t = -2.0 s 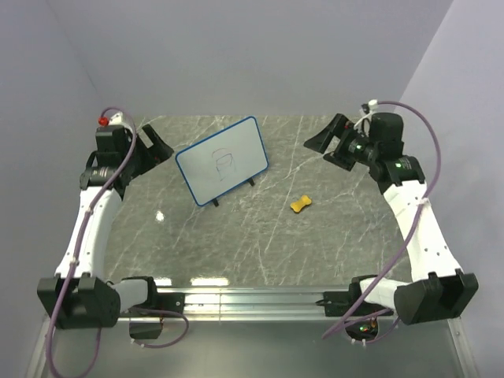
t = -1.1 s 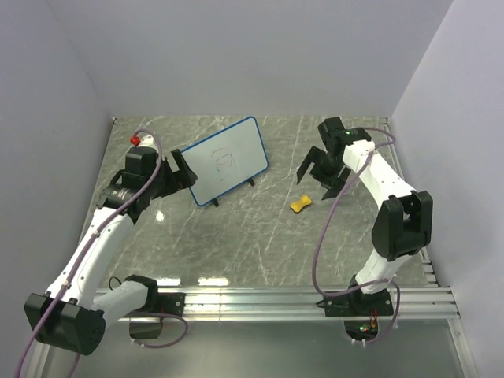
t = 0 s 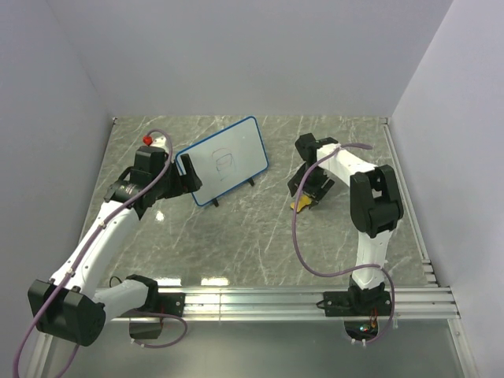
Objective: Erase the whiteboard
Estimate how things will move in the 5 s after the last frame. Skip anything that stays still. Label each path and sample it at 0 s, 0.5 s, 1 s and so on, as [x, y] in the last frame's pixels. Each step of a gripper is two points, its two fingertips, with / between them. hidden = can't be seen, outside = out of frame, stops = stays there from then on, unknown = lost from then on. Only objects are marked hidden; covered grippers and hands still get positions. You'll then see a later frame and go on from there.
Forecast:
yellow and black eraser: [301, 204] [301, 205] [301, 205] [302, 206] [301, 207] [290, 197] [261, 155] [257, 147] [253, 140] [248, 137] [235, 135]
robot's left gripper: [175, 189]/[200, 182] [176, 192]/[201, 185] [176, 194]/[201, 187] [175, 198]/[200, 190] [174, 201]/[199, 194] [170, 203]/[194, 194] [170, 185]/[187, 178] [172, 181]/[186, 178] [179, 183]/[189, 181] [192, 188]/[195, 185] [199, 186]/[200, 185]
robot's right gripper: [294, 196]/[310, 207] [296, 202]/[306, 208] [297, 205]/[307, 210] [292, 198]/[309, 206] [299, 208]/[307, 212] [291, 201]/[292, 202] [262, 153]/[264, 155] [255, 143]/[259, 146] [254, 139]/[257, 142] [248, 136]/[251, 139] [235, 135]/[238, 138]

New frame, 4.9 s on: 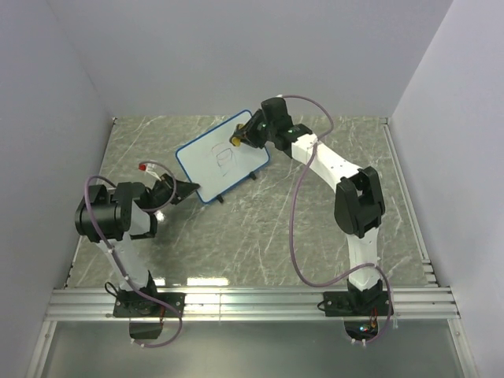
blue-framed whiteboard: [224, 156] [234, 151] [229, 156] [227, 154] [217, 150] [217, 150] [219, 149] [221, 147] [222, 146] [220, 145] [213, 149]
yellow and black eraser: [237, 135] [223, 134] [224, 142] [226, 161] [217, 153] [214, 144] [214, 135] [232, 160] [236, 147] [230, 132] [226, 151]
robot's left gripper: [198, 186]/[199, 185] [215, 181]/[215, 181] [215, 190]/[216, 190] [214, 189]/[215, 189] [212, 186]/[212, 186] [213, 186]/[213, 186] [215, 186]/[216, 186] [217, 185]/[217, 185] [220, 183]/[220, 184] [221, 182]/[222, 182] [224, 189]/[225, 189]
robot's right gripper: [236, 135]/[239, 138] [222, 132]/[225, 135] [222, 140]/[225, 144] [224, 163]/[228, 166] [214, 151]/[217, 154] [210, 142]/[214, 145] [210, 132]/[213, 135] [231, 170]/[235, 173] [233, 154]/[237, 156] [228, 132]/[231, 135] [224, 151]/[227, 154]

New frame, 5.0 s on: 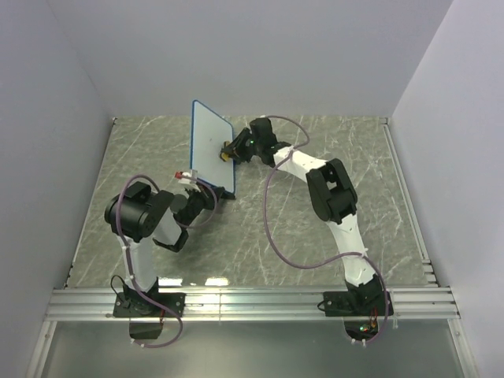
blue-framed whiteboard: [213, 149] [215, 159] stops
yellow and black eraser: [225, 152] [210, 123] [217, 163] [217, 157] [217, 152] [225, 154] [226, 147] [211, 142] [208, 145] [223, 143] [225, 150]
robot's left gripper: [224, 190]/[224, 190] [226, 201]/[226, 201] stops
robot's right gripper: [222, 151]/[226, 154] [208, 124]/[210, 127] [214, 163]/[217, 166] [195, 138]/[198, 141] [208, 148]/[211, 151] [228, 160]/[233, 163] [223, 146]/[227, 149] [210, 139]/[214, 142] [203, 145]/[207, 148] [225, 145]/[229, 148] [214, 146]/[218, 149]

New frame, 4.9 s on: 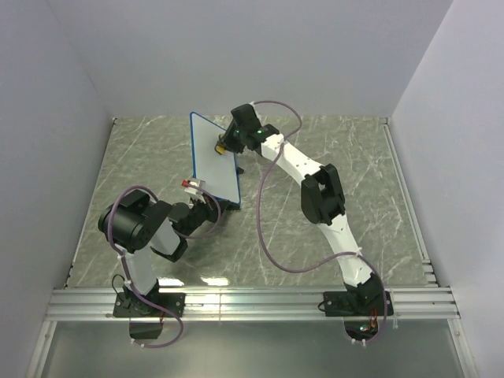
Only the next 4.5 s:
blue-framed whiteboard: [215, 160] [220, 159] [225, 154] [234, 145] [238, 151] [234, 160] [230, 167] [225, 168] stops
yellow and black eraser: [220, 146] [251, 174] [272, 193] [272, 198] stops
robot's left gripper: [229, 202]/[229, 202] [229, 202]/[230, 202] [234, 199]/[235, 199] [239, 185]/[239, 185] [231, 191]/[231, 192] [222, 199]/[223, 199] [225, 210]/[225, 211] [215, 220]/[231, 224] [189, 192]/[215, 193] [169, 209]/[194, 203]
robot's right gripper: [218, 145]/[222, 148] [208, 166]/[213, 168] [279, 180]/[287, 184] [271, 185]/[295, 192] [278, 180]/[303, 188] [282, 182]/[307, 189] [283, 187]/[308, 194] [283, 184]/[308, 192] [284, 168]/[309, 177] [282, 162]/[301, 174]

